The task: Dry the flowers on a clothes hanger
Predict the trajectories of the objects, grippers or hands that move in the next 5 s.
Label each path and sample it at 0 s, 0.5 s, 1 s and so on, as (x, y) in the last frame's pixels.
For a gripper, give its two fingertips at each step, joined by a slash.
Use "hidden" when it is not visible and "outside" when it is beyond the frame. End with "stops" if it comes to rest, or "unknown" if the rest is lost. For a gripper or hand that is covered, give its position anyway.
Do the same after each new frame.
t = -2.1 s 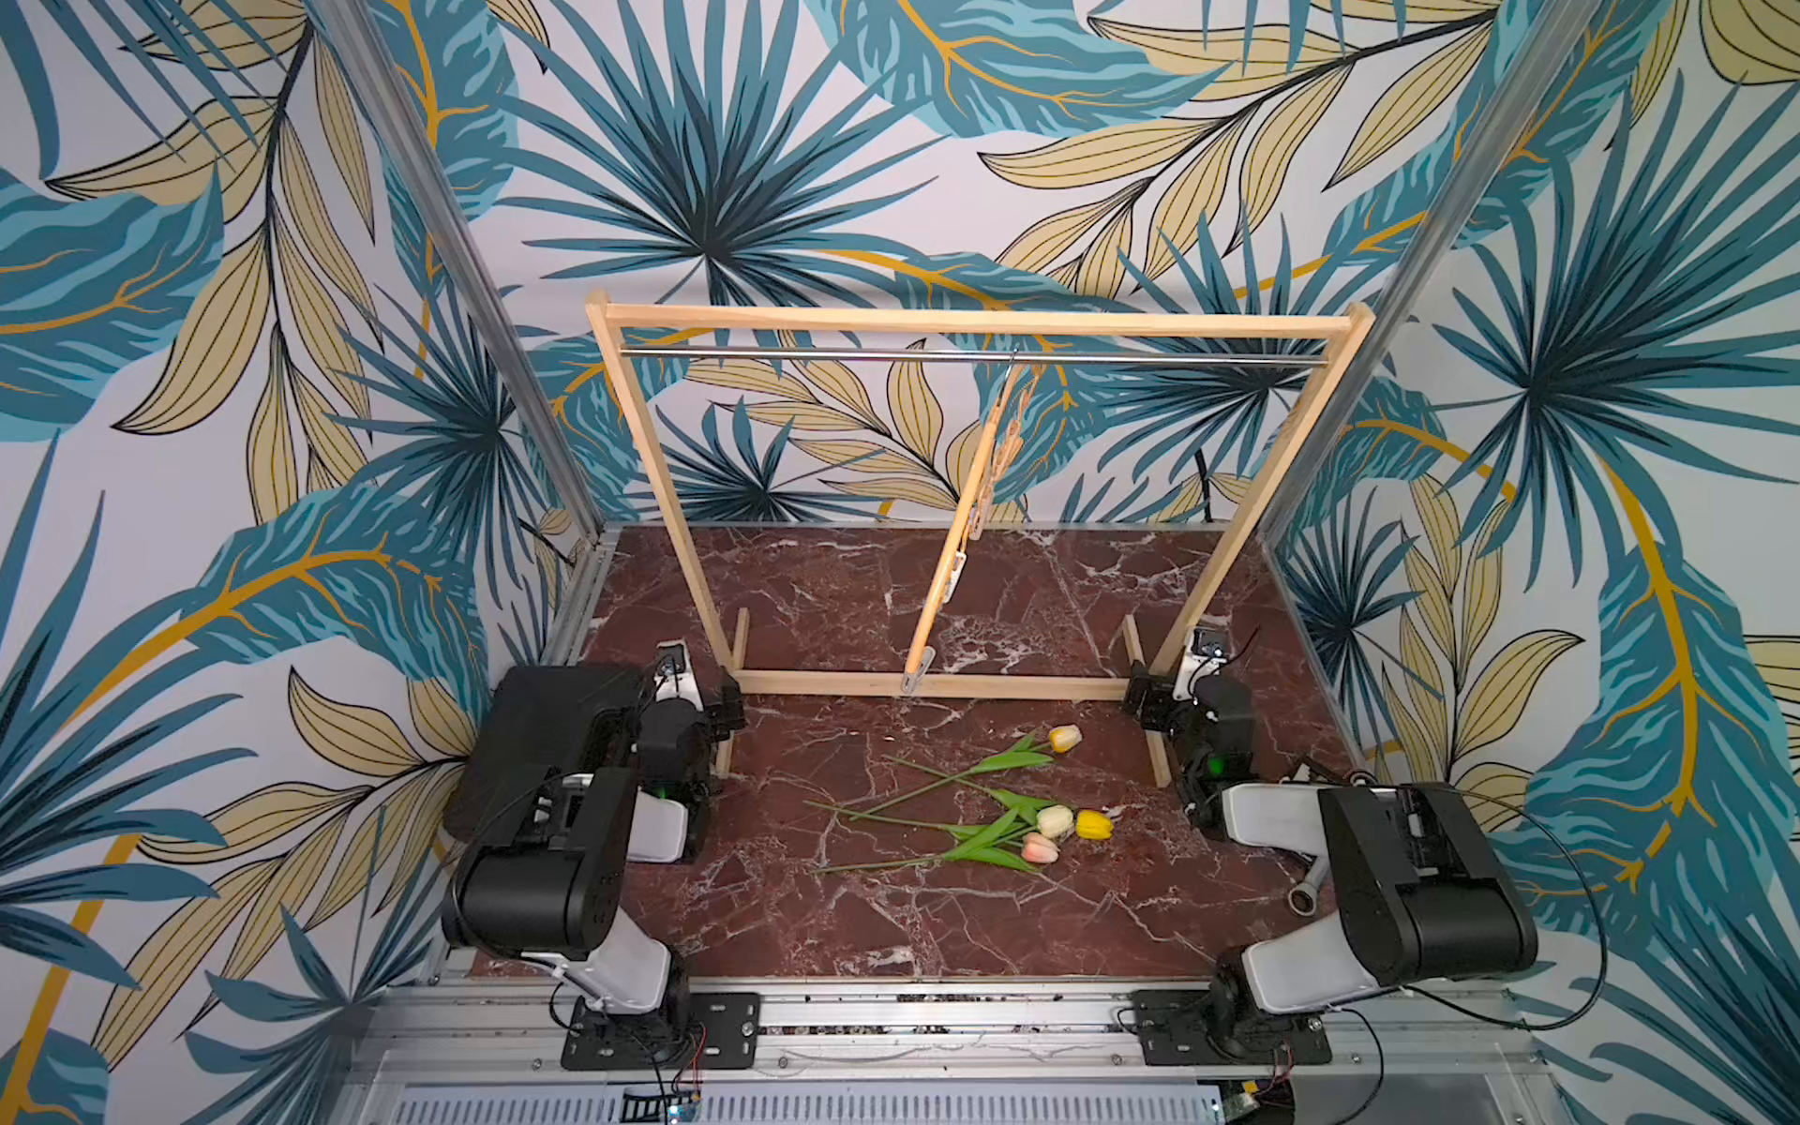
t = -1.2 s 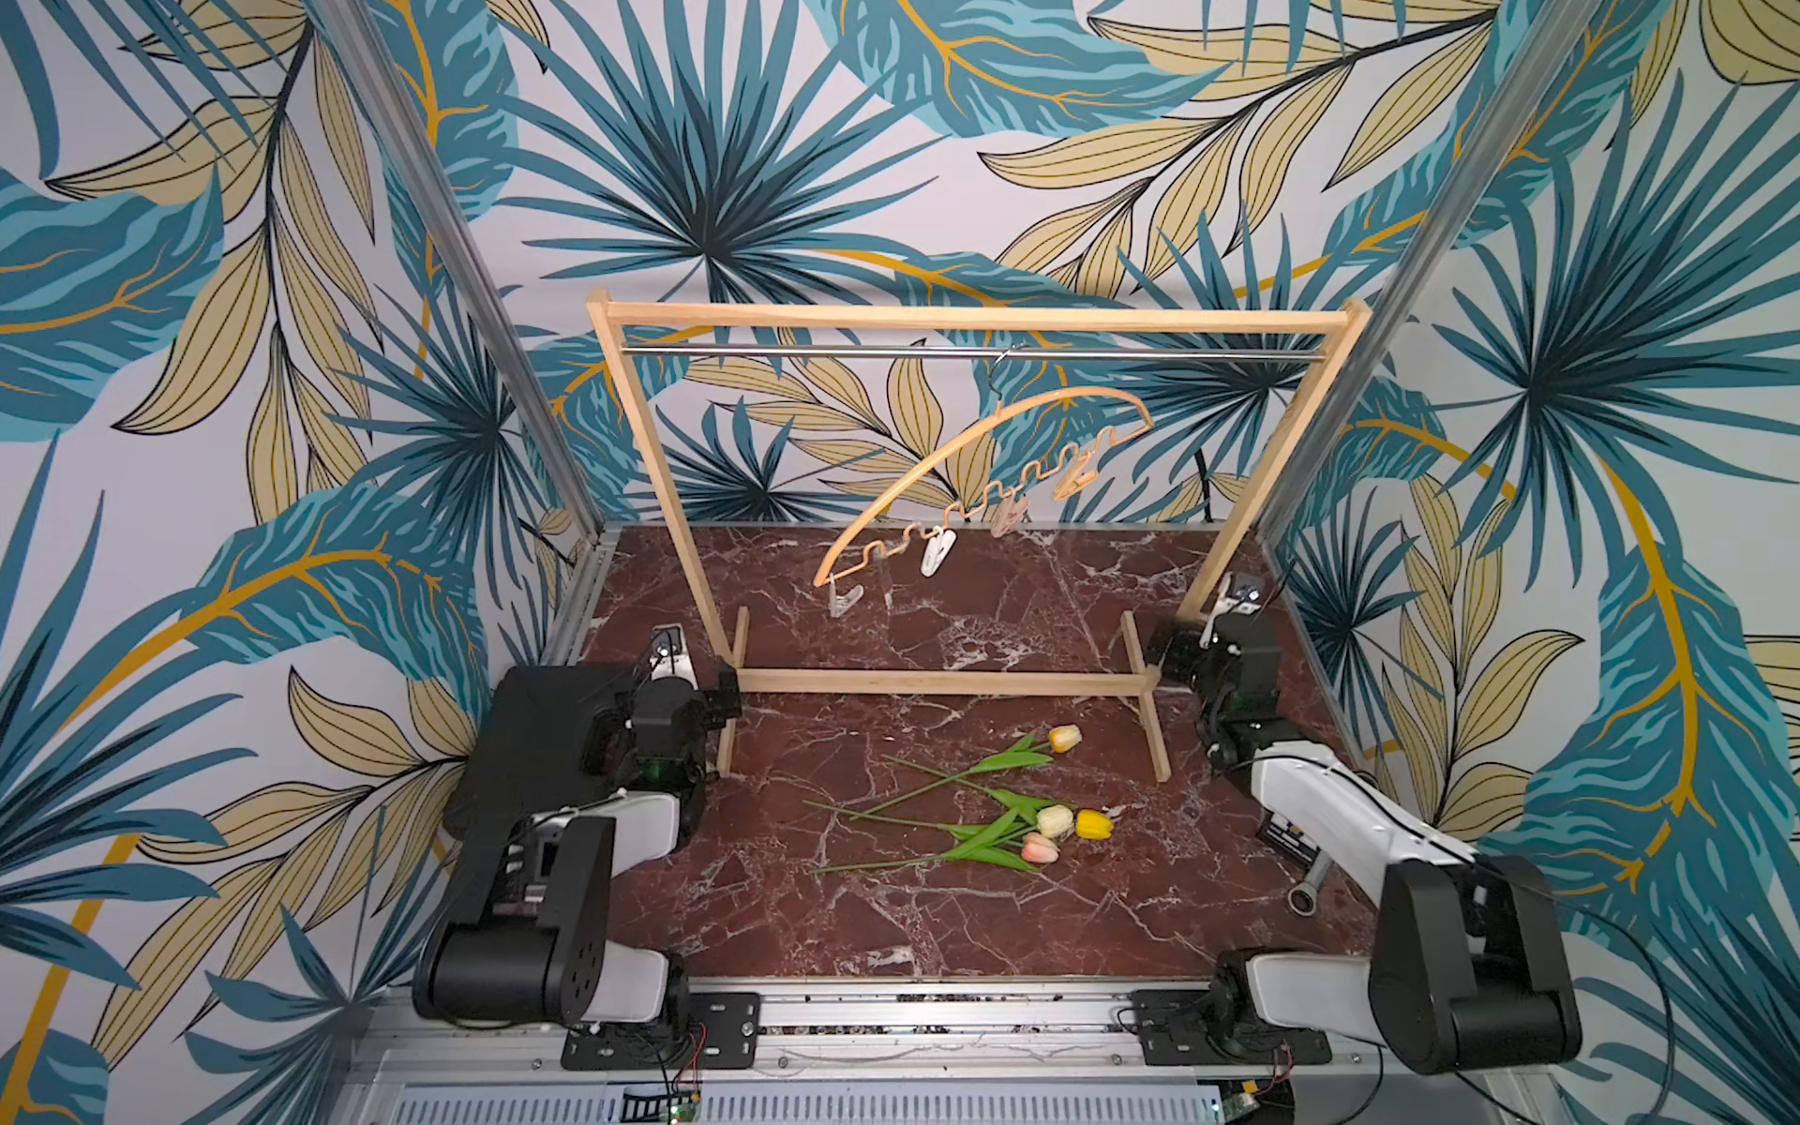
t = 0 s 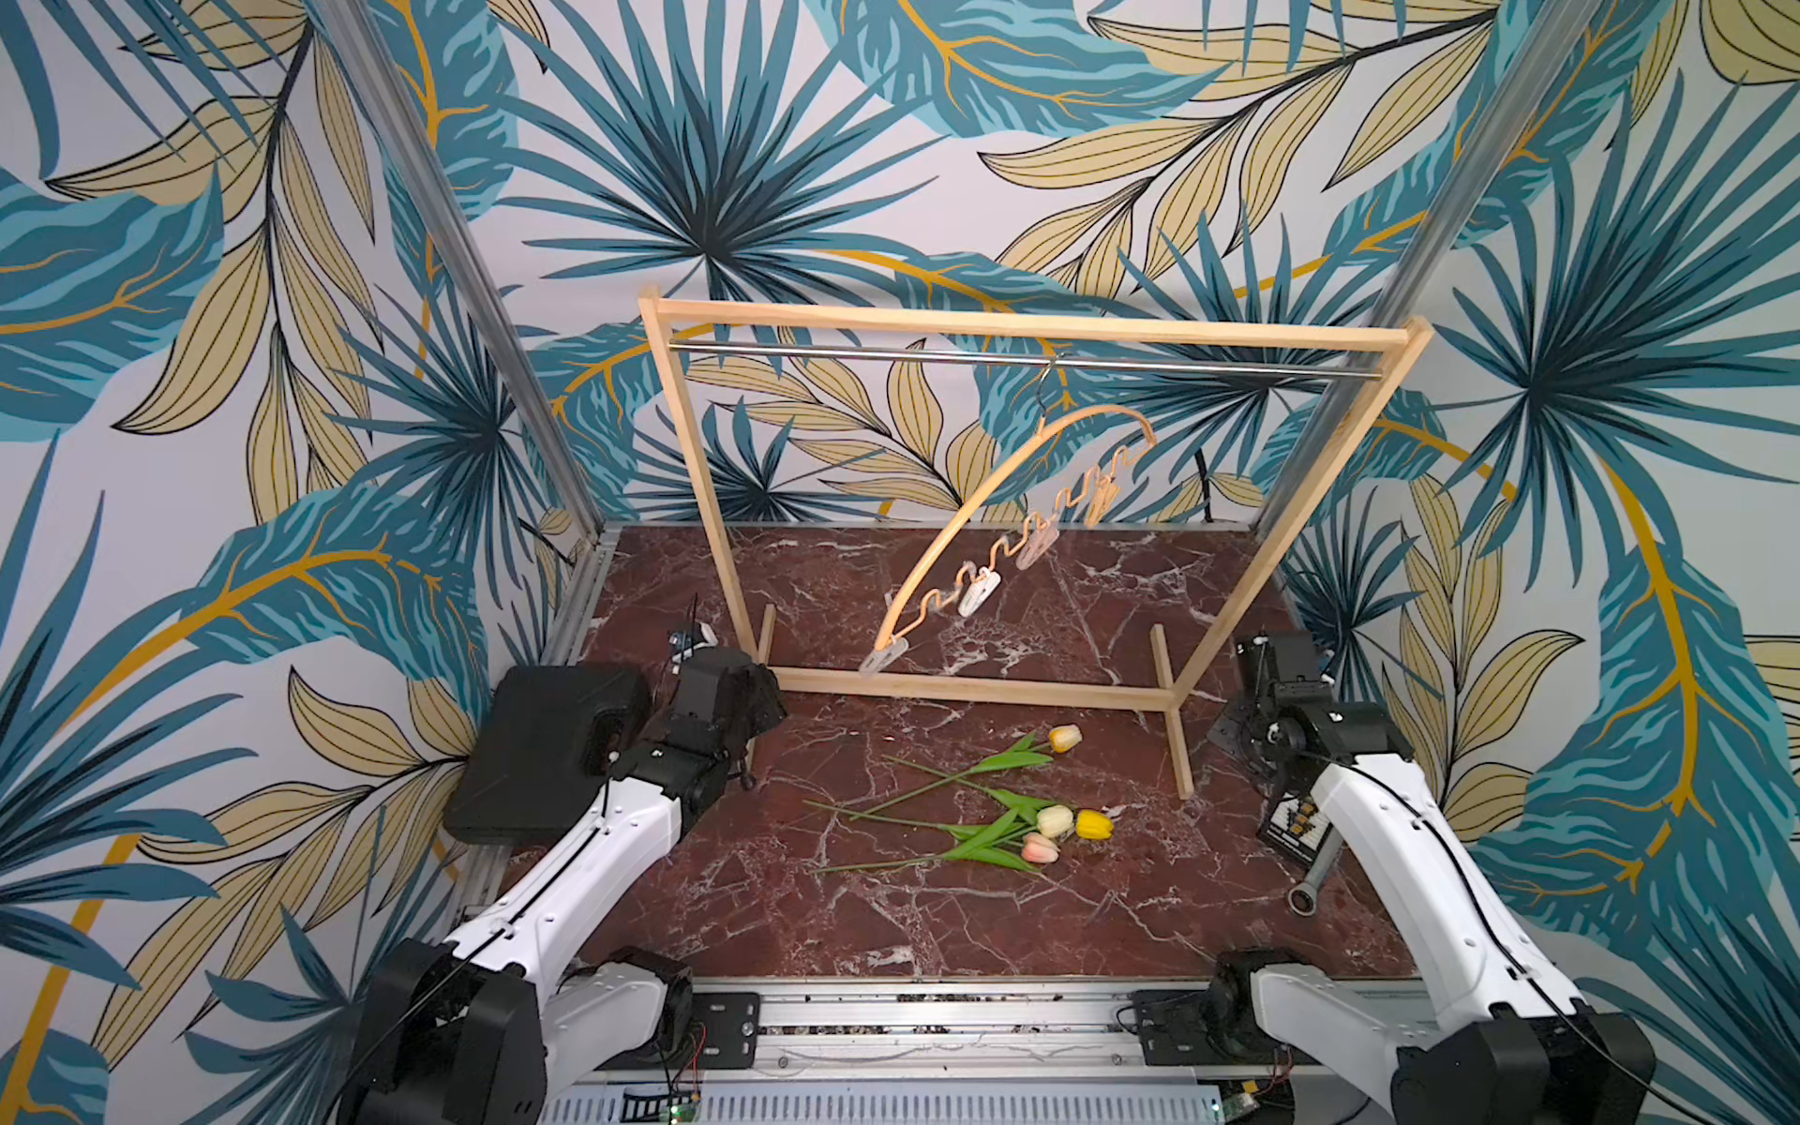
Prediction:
wooden clothes rack: (1021, 520) (1021, 520) (996, 520) (973, 517) (973, 517) (972, 518) (961, 525) (934, 543) (937, 542) (946, 538) (956, 537)
orange arched hanger with clips: (1015, 517) (1010, 512) (1018, 534) (970, 526) (982, 528) (953, 533) (1001, 530) (946, 534) (981, 533) (964, 527) (965, 526)
white tulip: (984, 821) (984, 821) (984, 821) (984, 821) (984, 821) (984, 821) (984, 821) (984, 821) (986, 834) (991, 873) (1007, 852)
robot's left gripper: (732, 697)/(773, 675) (741, 685)/(785, 662) (733, 676)/(780, 653) (731, 682)/(779, 659) (725, 710)/(765, 680) (711, 764)/(745, 726) (689, 781)/(719, 737) (690, 779)/(721, 738) (683, 751)/(716, 718) (709, 703)/(743, 678) (728, 701)/(764, 678)
robot's right gripper: (1246, 737)/(1256, 742) (1241, 666)/(1246, 671) (1204, 637)/(1208, 641) (1183, 666)/(1210, 686) (1051, 785)/(1088, 787) (906, 872)/(929, 847) (895, 874)/(910, 849) (895, 870)/(906, 850) (896, 863)/(904, 849) (900, 847)/(901, 846) (931, 789)/(931, 789)

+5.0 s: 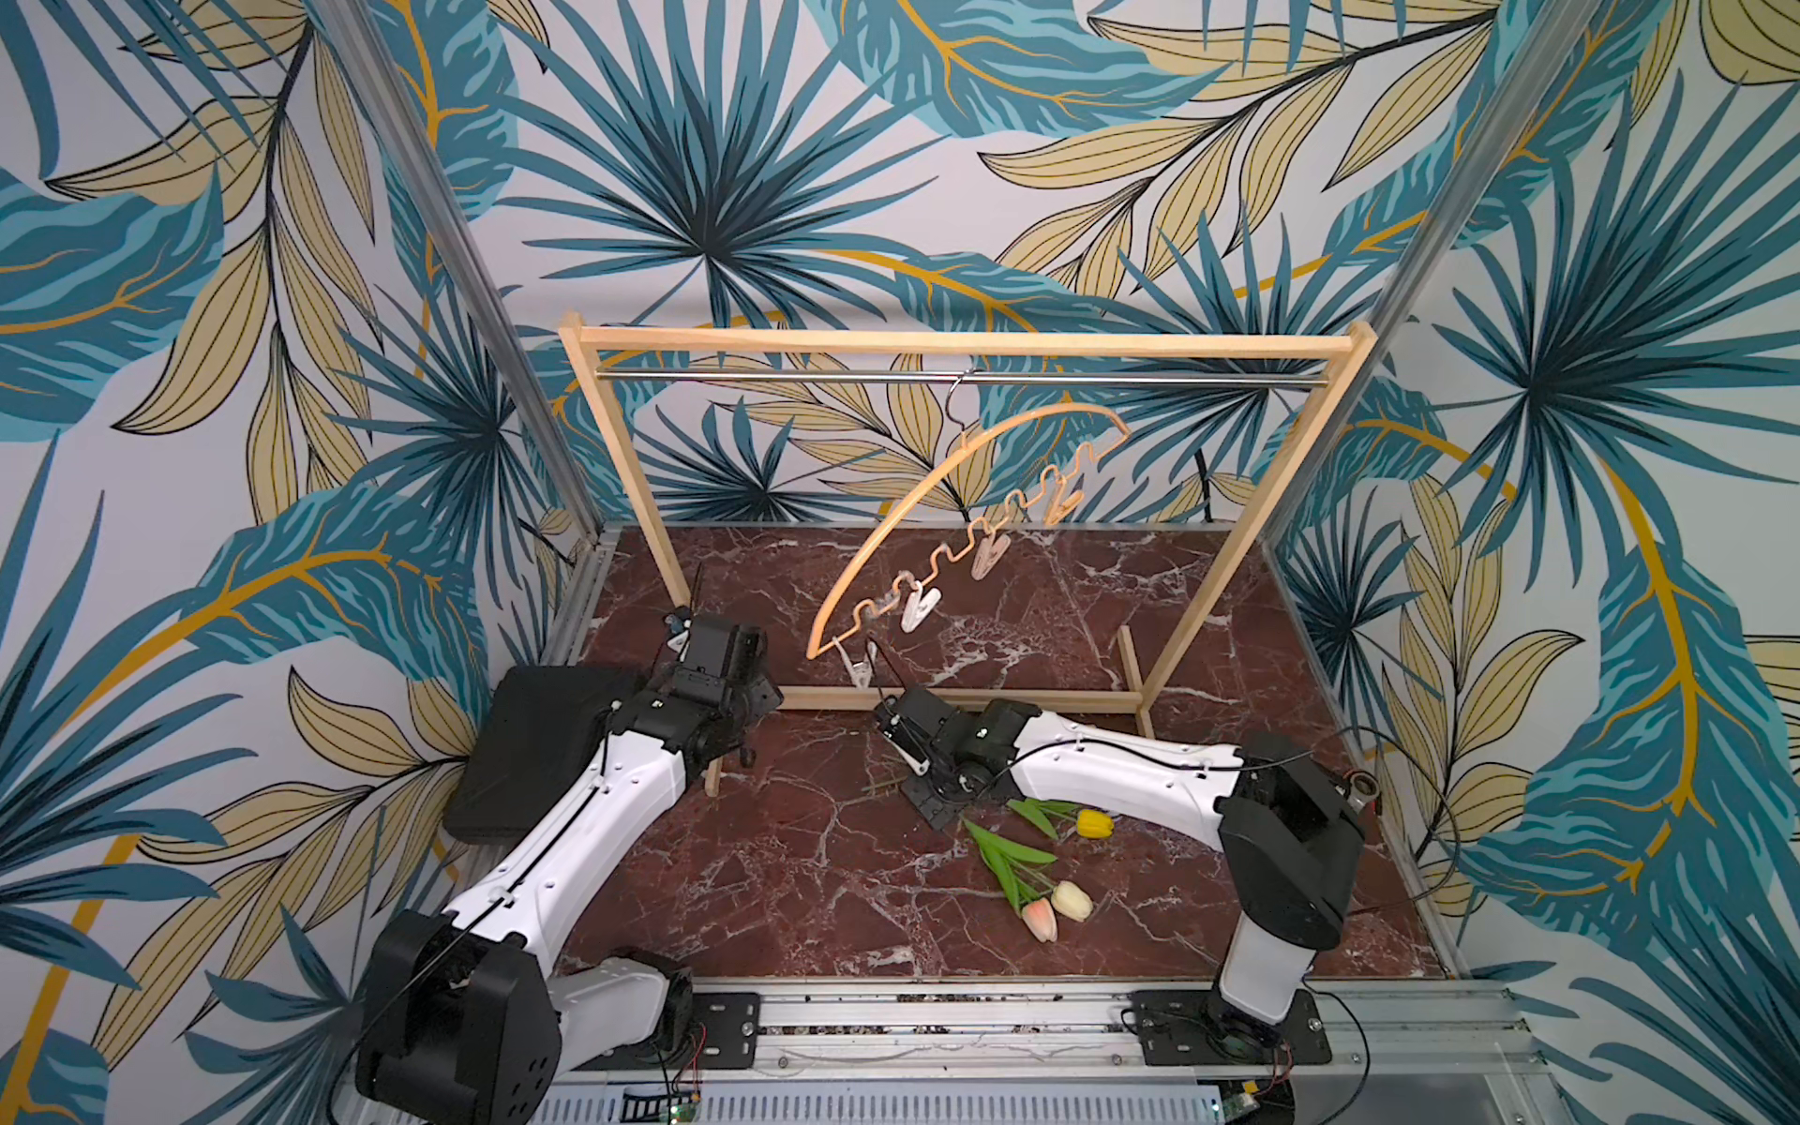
white tulip: (1007, 852) (1009, 849) (1017, 849) (1014, 800) (988, 745) (952, 733) (914, 731) (911, 697) (917, 709) (917, 709) (931, 719)
robot's left gripper: (728, 701)/(764, 678) (728, 698)/(765, 676) (735, 695)/(771, 673) (759, 681)/(788, 663) (795, 587)/(820, 587) (847, 555)/(865, 565) (871, 567)/(871, 567) (870, 543)/(870, 543) (873, 547)/(873, 547) (874, 550)/(874, 550) (850, 545)/(865, 549)
robot's right gripper: (931, 789)/(931, 789) (929, 766)/(930, 766) (951, 776)/(951, 775) (981, 713)/(982, 712) (961, 632)/(961, 631) (898, 645)/(899, 644) (872, 646)/(872, 645) (890, 690)/(911, 670) (896, 684)/(911, 671) (887, 674)/(892, 670) (907, 661)/(908, 660)

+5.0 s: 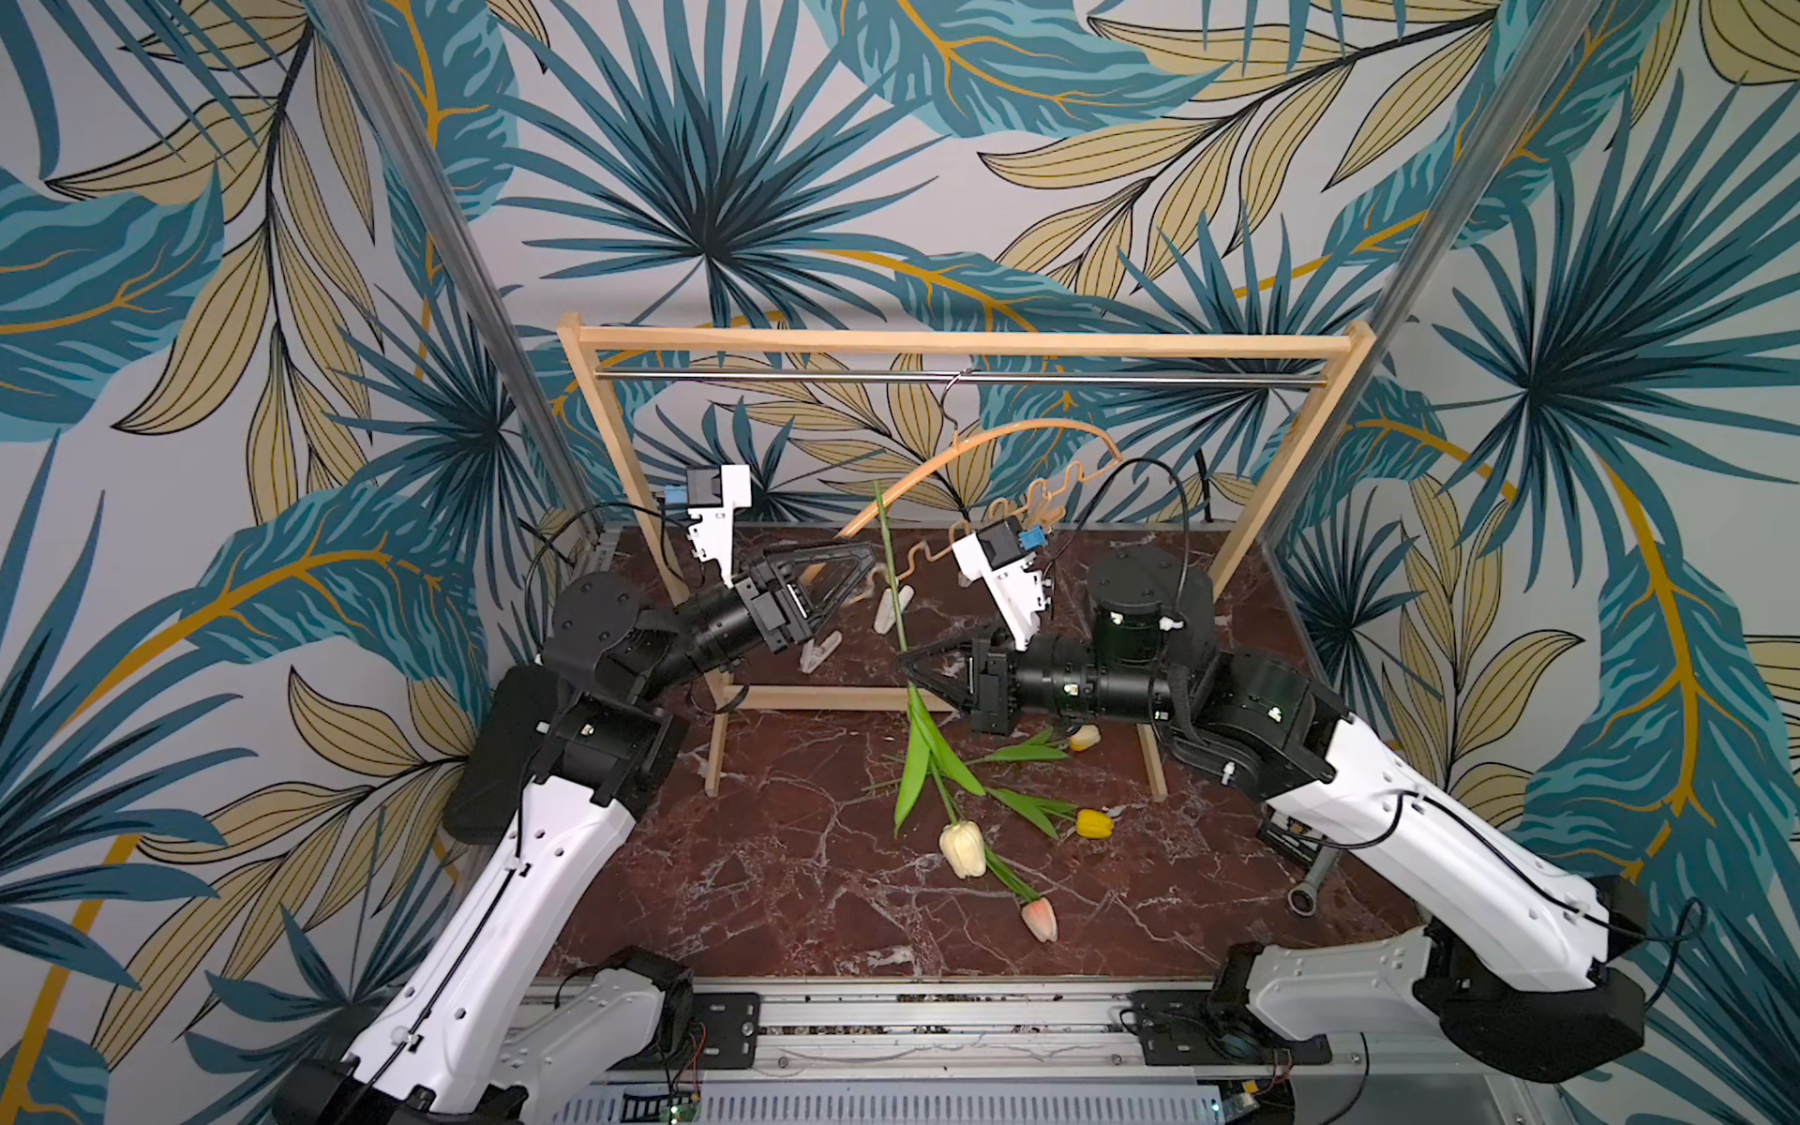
orange arched hanger with clips: (948, 523) (955, 525) (956, 544) (956, 552) (949, 549) (990, 549) (974, 538) (980, 547) (962, 551) (950, 550) (940, 545)
white tulip: (922, 720) (1044, 706) (1089, 698) (1084, 688) (1078, 660) (1042, 620) (1011, 626) (1003, 639) (1003, 637) (1007, 630) (1019, 619)
robot's left gripper: (856, 546)/(868, 551) (752, 544)/(786, 532) (729, 580)/(770, 564) (787, 565)/(826, 554) (823, 581)/(860, 573) (872, 538)/(902, 538) (876, 514)/(902, 519) (885, 499)/(908, 504) (894, 498)/(920, 504) (902, 501)/(929, 509) (914, 501)/(940, 509)
robot's right gripper: (901, 663)/(902, 662) (1053, 640)/(1054, 640) (1119, 642)/(1121, 642) (1086, 625)/(1088, 625) (1086, 609)/(1087, 610) (1027, 563)/(1028, 563) (987, 575)/(988, 575) (980, 589)/(980, 589) (979, 590)/(980, 590) (980, 583)/(981, 583) (1012, 562)/(1013, 562)

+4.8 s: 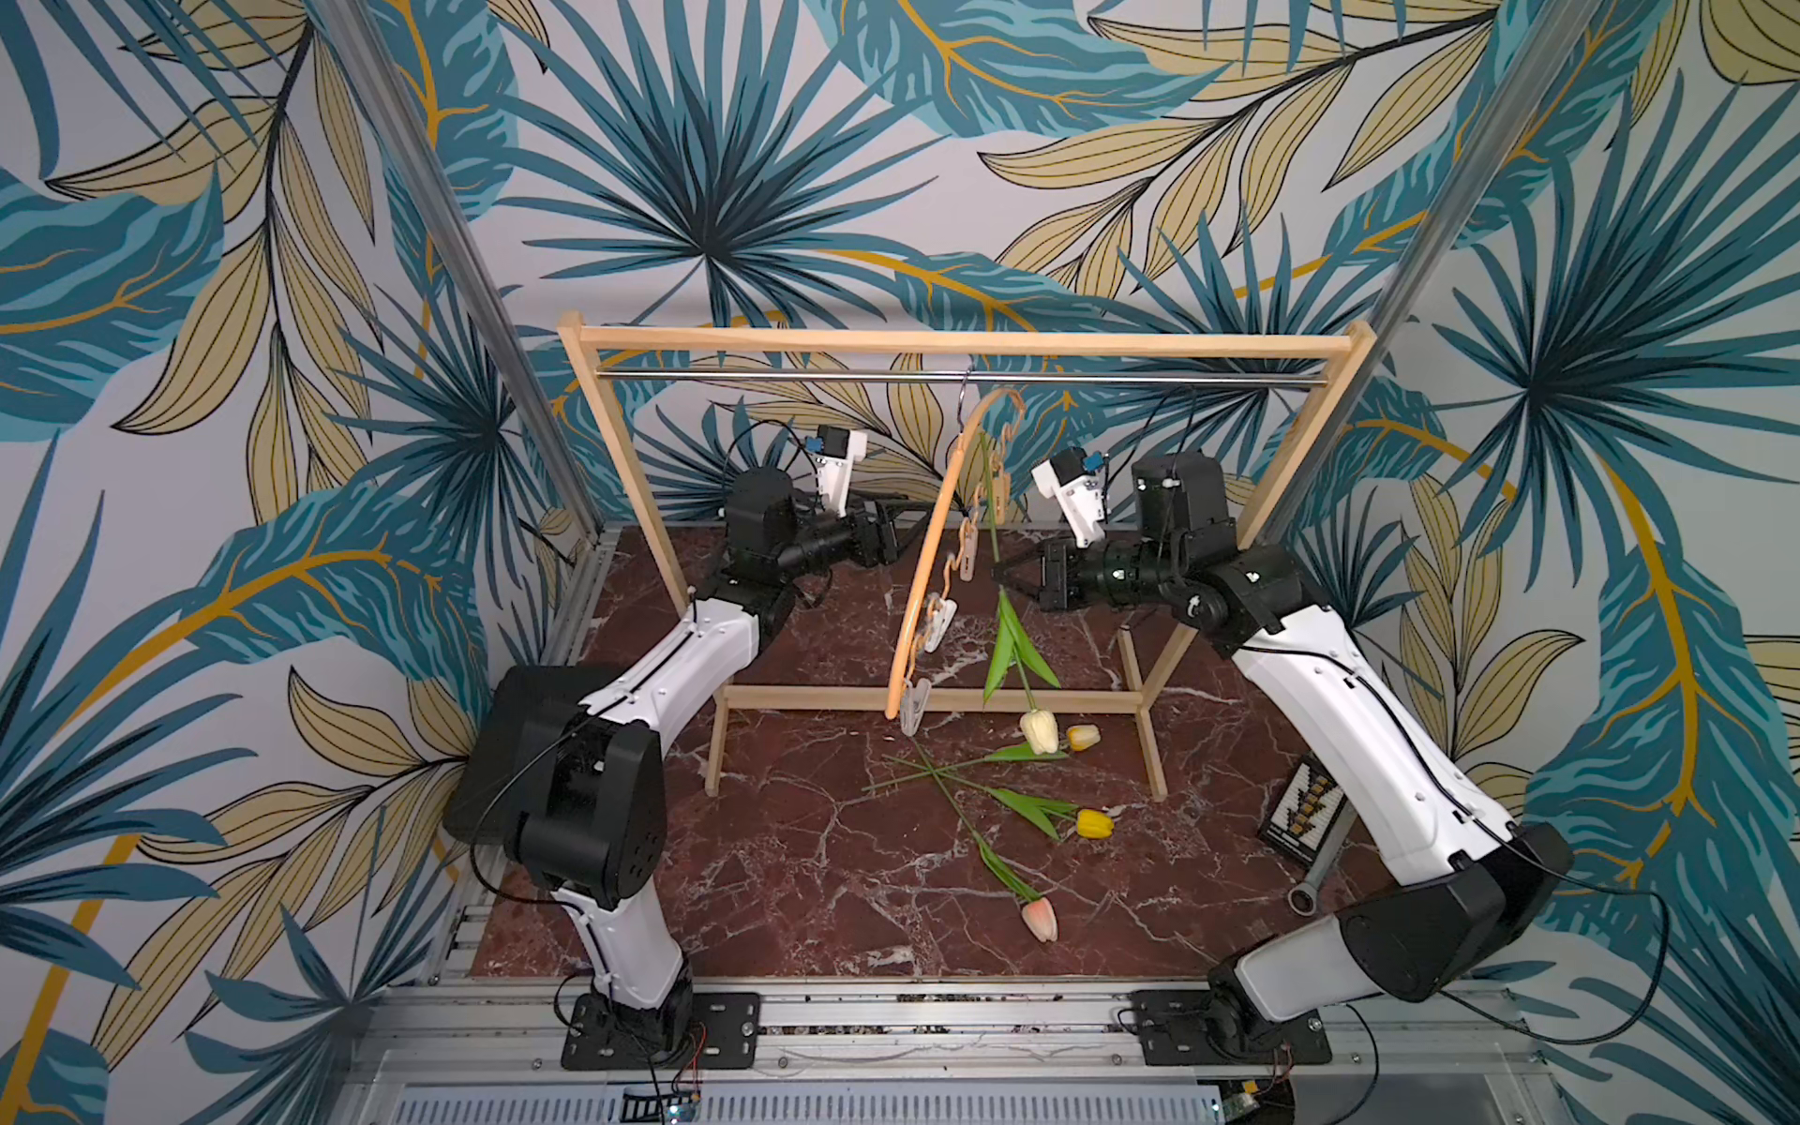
orange arched hanger with clips: (945, 548) (931, 537) (931, 543) (966, 555) stops
white tulip: (1010, 624) (1038, 607) (1024, 585) (1014, 590) (1007, 609) (1002, 620) (1001, 627) (998, 636) stops
robot's right gripper: (995, 571)/(996, 570) (1029, 551)/(1030, 551) (1018, 538)/(1019, 538) (1004, 535)/(1004, 535) (987, 561)/(987, 561) (985, 568)/(986, 568) (982, 574)/(983, 574) (974, 583)/(975, 583) stops

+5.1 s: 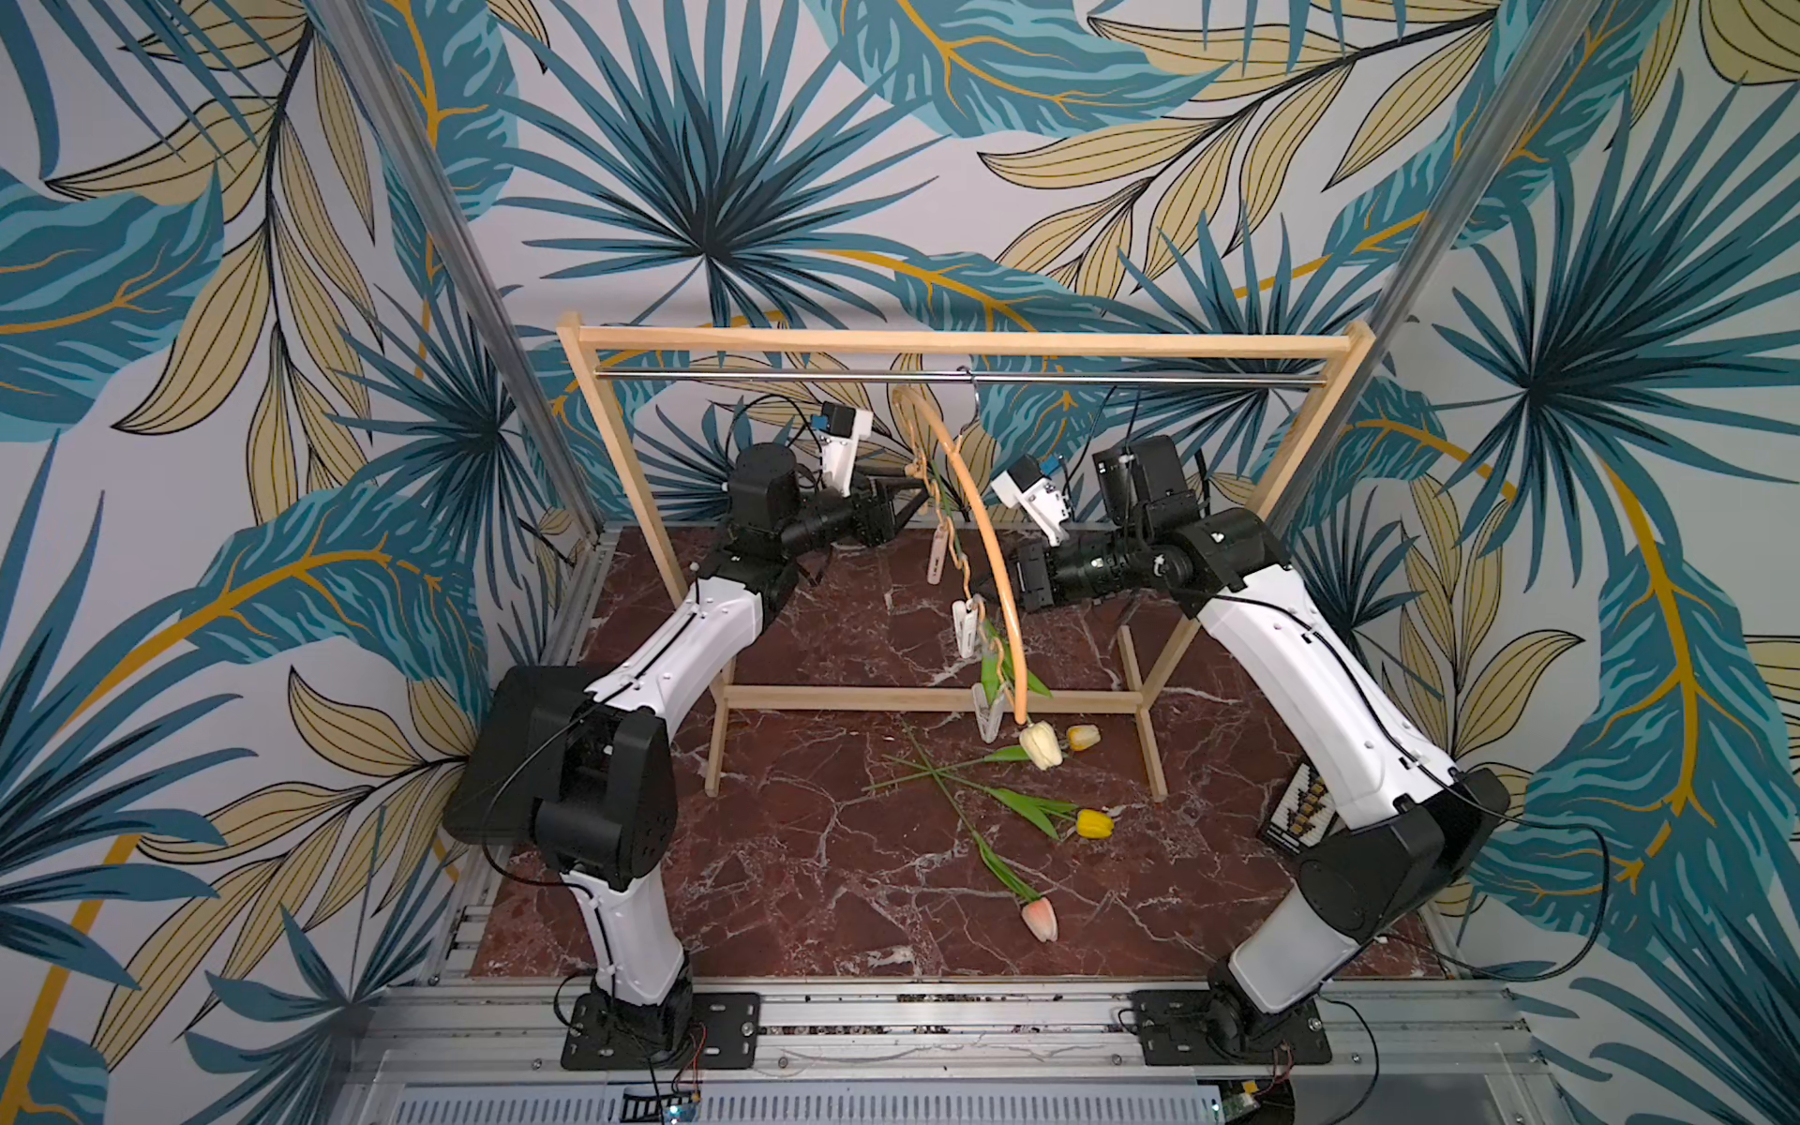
white tulip: (990, 644) (983, 642) (941, 603) (925, 583) (923, 577) (925, 577) (922, 575) (906, 567) (888, 566) stops
robot's left gripper: (910, 477)/(930, 486) (920, 474)/(930, 478) (930, 476)/(939, 477) (928, 474)/(936, 474) (928, 474)/(936, 474) (926, 475)/(939, 475) (912, 484)/(943, 482) (879, 498)/(919, 492) (853, 547)/(897, 538) (826, 593)/(872, 581) (830, 619)/(872, 608)
robot's right gripper: (967, 592)/(967, 592) (968, 591)/(968, 591) (936, 558)/(936, 559) (931, 537)/(931, 538) (925, 528)/(926, 528) (926, 530)/(927, 531) (927, 533)/(928, 533) (943, 556)/(958, 563) (1006, 679)/(1028, 686) (1007, 751)/(1021, 753) (1005, 785)/(1020, 786)

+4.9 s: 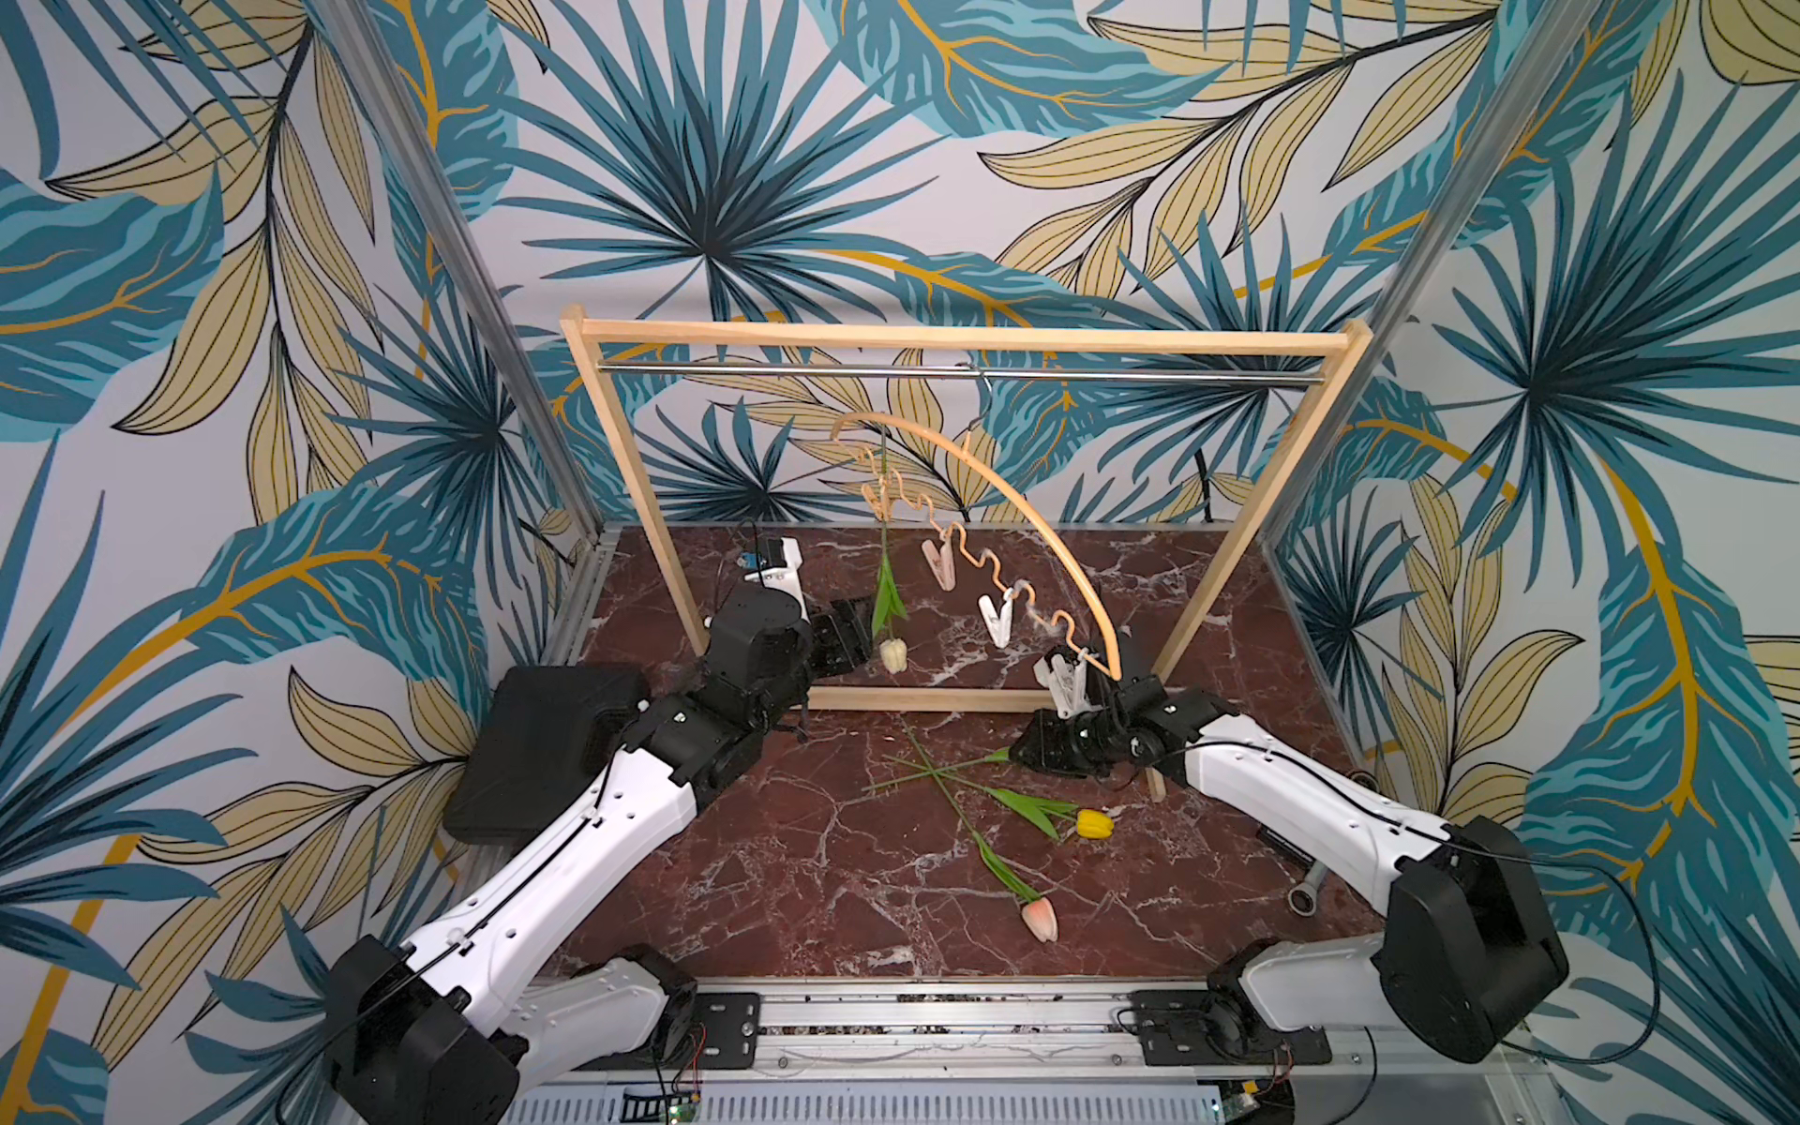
pink tulip: (998, 858) (998, 858) (998, 858) (979, 861) (944, 856) (925, 839) (918, 829) stops
robot's left gripper: (825, 614)/(870, 602) (814, 670)/(855, 657) (812, 672)/(852, 659) (806, 683)/(846, 670) (836, 711)/(868, 699) (879, 723)/(898, 716) (870, 736)/(892, 728) (884, 732)/(884, 731) (879, 740)/(879, 740) (876, 729)/(876, 728) (876, 726)/(876, 725)
robot's right gripper: (1011, 756)/(1022, 757) (978, 828)/(1000, 825) (950, 820)/(965, 815) (955, 817)/(956, 817) (910, 802)/(911, 801) (886, 784)/(886, 784) (886, 765)/(887, 765) stops

